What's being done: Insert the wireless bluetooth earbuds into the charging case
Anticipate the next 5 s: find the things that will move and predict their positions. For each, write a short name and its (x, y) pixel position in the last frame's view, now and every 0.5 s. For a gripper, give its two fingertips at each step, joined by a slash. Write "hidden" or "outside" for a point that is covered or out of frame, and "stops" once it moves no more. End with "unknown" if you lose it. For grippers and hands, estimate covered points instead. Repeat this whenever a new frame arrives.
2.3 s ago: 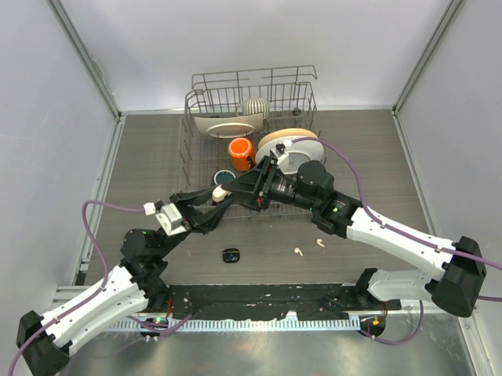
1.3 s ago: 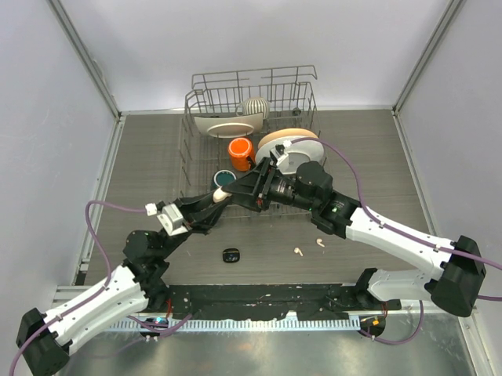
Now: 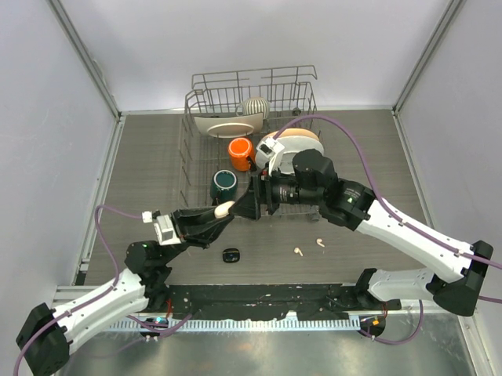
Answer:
cream charging case: (224, 209) (225, 209) (225, 208) (226, 210) (231, 218) (226, 216) (224, 218) stops
robot's left gripper: (229, 207)/(232, 214) (230, 207)/(233, 213) (230, 207)/(233, 214) (230, 208)/(233, 215) (236, 218)/(238, 226) (231, 216)/(233, 223) (228, 219)/(230, 226) stops
robot's right gripper: (230, 210)/(242, 200) (230, 211)/(241, 200) (230, 213)/(242, 201) (228, 213)/(240, 204) (225, 200)/(237, 193) (240, 186)/(253, 177) (310, 209)/(328, 208) (303, 244)/(316, 243) (295, 246)/(307, 243) (293, 248)/(304, 245) (291, 250)/(301, 247)

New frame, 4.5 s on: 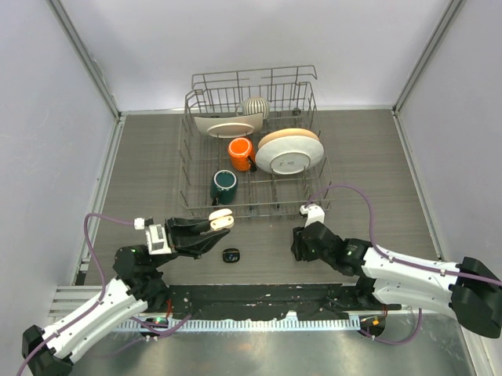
cream charging case: (221, 219) (221, 219) (220, 219) (220, 219) (220, 218) (219, 217) (216, 209) (218, 206) stops
cream earbud: hidden hidden hidden hidden hidden hidden hidden (232, 188) (223, 193) (220, 196) (220, 199)
robot's left gripper: (226, 220)/(228, 228) (226, 220)/(228, 227) (225, 219)/(227, 227) (225, 220)/(228, 227) (225, 219)/(227, 226) (224, 218)/(226, 225) (221, 210)/(224, 216) (223, 207)/(226, 213) stops
robot's right gripper: (293, 249)/(303, 245) (291, 250)/(301, 247) (290, 254)/(300, 251) (293, 250)/(303, 248) (295, 250)/(301, 248) (292, 245)/(297, 243) (250, 203)/(255, 200) (229, 187)/(235, 183) (219, 193)/(225, 189) stops

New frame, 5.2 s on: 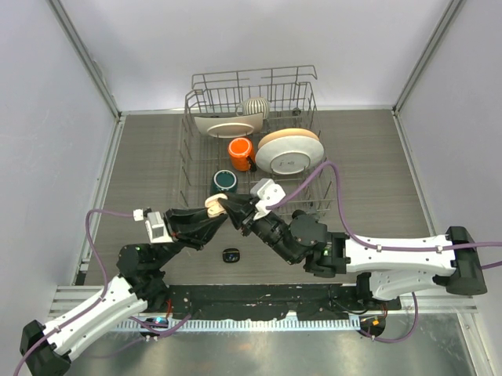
cream charging case: (217, 205) (217, 206) (217, 206) (217, 207) (217, 208) (218, 209) (215, 207) (211, 204) (203, 206) (199, 209) (200, 211)
cream earbud: (220, 201) (220, 203) (220, 203) (221, 204) (221, 205) (222, 206) (220, 205) (217, 204) (209, 206) (205, 209) (207, 211)
robot's left gripper: (222, 206)/(225, 212) (222, 206)/(225, 212) (222, 206)/(225, 213) (222, 207)/(225, 213) (222, 208)/(225, 215) (221, 209)/(224, 215) (220, 207)/(224, 213) (214, 204)/(218, 210) (209, 205)/(213, 211) (204, 210)/(208, 216) (206, 210)/(209, 217)
robot's right gripper: (220, 199)/(225, 194) (218, 204)/(222, 199) (220, 202)/(224, 197) (221, 202)/(225, 197) (222, 200)/(226, 195) (221, 204)/(225, 199) (223, 205)/(227, 200) (218, 216)/(233, 195) (259, 187)/(280, 174) (306, 244)/(323, 244) (314, 241)/(330, 245)

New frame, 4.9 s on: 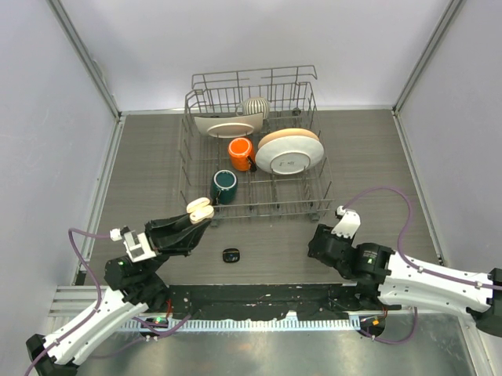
robot's right gripper: (311, 244)/(329, 247) (314, 232)/(330, 237) (311, 237)/(326, 242) (304, 238)/(316, 243) (300, 243)/(311, 247) (308, 244)/(320, 248) (308, 242)/(321, 245) (305, 242)/(315, 245) (306, 238)/(314, 241) stops

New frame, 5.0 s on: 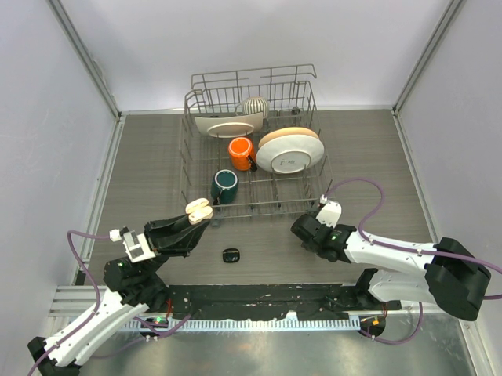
cream charging case: (199, 211) (203, 210) (207, 208) (211, 204) (216, 199) (214, 198) (213, 198) (213, 198) (212, 197) stops
cream earbud: (206, 212) (209, 210) (213, 208) (217, 205) (222, 199) hidden hidden hidden hidden (217, 193) (216, 193)
cream earbud: hidden hidden (262, 197) (250, 193) (228, 186) (216, 192) (210, 196) (209, 197) stops
robot's left gripper: (204, 211)/(208, 218) (205, 211)/(209, 217) (210, 208)/(213, 214) (218, 204)/(222, 210) (221, 200)/(224, 205) (219, 199)/(223, 205) (219, 199)/(223, 205) (220, 199)/(223, 205) (218, 198)/(221, 203) (215, 195)/(219, 201) (214, 195)/(218, 201)
robot's right gripper: (308, 239)/(312, 240) (299, 230)/(303, 231) (272, 207)/(277, 206) (247, 183)/(252, 181) (228, 186)/(232, 183) (216, 193)/(220, 189) (209, 196)/(213, 193) (207, 195)/(212, 192) (208, 195)/(212, 192) (209, 199)/(213, 195) (198, 207)/(212, 194)

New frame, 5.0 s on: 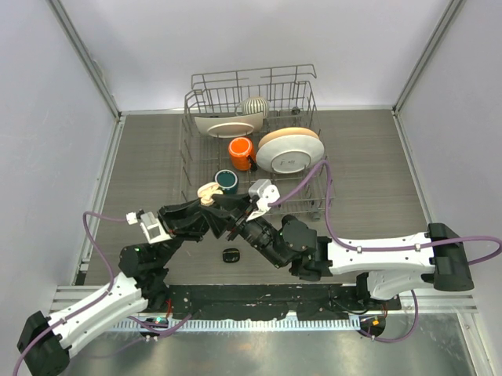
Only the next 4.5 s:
cream charging case: (209, 195) (206, 197) (216, 203) (226, 210) (240, 221) (269, 253) (276, 255) (270, 252) stops
robot's left gripper: (215, 195)/(219, 201) (211, 197)/(215, 203) (219, 207)/(222, 214) (225, 207)/(228, 214) (241, 217)/(243, 223) (268, 255)/(271, 258) (277, 258)/(281, 261) (270, 253)/(275, 255) (262, 249)/(273, 253) (248, 225)/(266, 231)
robot's right gripper: (199, 206)/(212, 195) (195, 192)/(211, 175) (204, 169)/(219, 159) (216, 202)/(227, 193) (274, 181)/(292, 178) (290, 183)/(308, 183) (287, 185)/(306, 185) (288, 185)/(306, 186) (292, 185)/(311, 186) (298, 181)/(317, 183)

